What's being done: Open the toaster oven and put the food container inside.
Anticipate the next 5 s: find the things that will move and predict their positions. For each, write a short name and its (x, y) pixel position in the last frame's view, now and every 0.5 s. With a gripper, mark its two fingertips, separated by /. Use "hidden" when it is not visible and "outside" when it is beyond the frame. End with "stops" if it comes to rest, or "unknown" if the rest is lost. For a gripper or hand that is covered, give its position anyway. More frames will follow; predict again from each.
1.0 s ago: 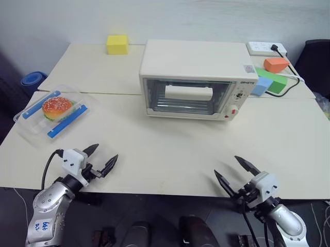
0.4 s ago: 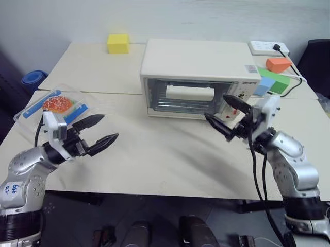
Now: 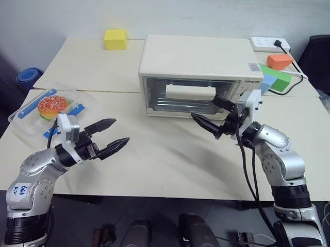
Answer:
glass toaster oven door with white handle: (187, 97) (186, 116) (186, 126) (183, 135) stops
clear food container with blue clips and burger: (48, 113) (50, 114) (51, 114) (52, 114) (51, 113) (56, 111) (46, 115) (48, 114) (51, 111) (128, 121) (175, 122)
left gripper: (116, 120)/(129, 138) (124, 99)/(130, 107) (142, 110)/(143, 112) (154, 130)/(155, 131) (123, 135)/(129, 137) (4, 158)/(26, 149) (34, 128)/(35, 131) (35, 126)/(36, 129) (26, 121)/(27, 123) (102, 118)/(101, 120) (145, 116)/(145, 118)
right gripper: (209, 96)/(191, 113) (205, 124)/(190, 145) (223, 136)/(207, 156) (253, 146)/(234, 163) (232, 133)/(216, 153) (207, 129)/(196, 155) (211, 130)/(200, 155) (212, 127)/(199, 153) (212, 126)/(198, 151) (230, 133)/(214, 156) (242, 134)/(222, 156)

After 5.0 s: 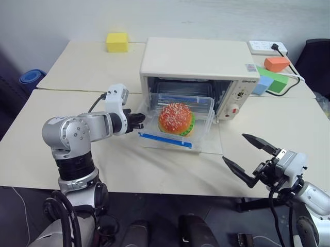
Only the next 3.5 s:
glass toaster oven door with white handle: (184, 135) (185, 135) (187, 135) (186, 135) (183, 135) (187, 136) (179, 135) (185, 96)
clear food container with blue clips and burger: (175, 122) (179, 126) (182, 127) (186, 108) (186, 96) (190, 94) (181, 93) (184, 92)
left gripper: (145, 116)/(145, 118) (154, 122)/(154, 124) (149, 140)/(150, 142) (160, 123)/(160, 124) (161, 114)/(161, 115) (126, 128)/(130, 140) (131, 132)/(132, 158) (114, 101)/(123, 119)
right gripper: (242, 134)/(222, 156) (229, 138)/(213, 154) (197, 155)/(195, 159) (194, 135)/(194, 137) (193, 115)/(193, 116) (217, 128)/(217, 130) (217, 151)/(217, 153) (228, 92)/(227, 94)

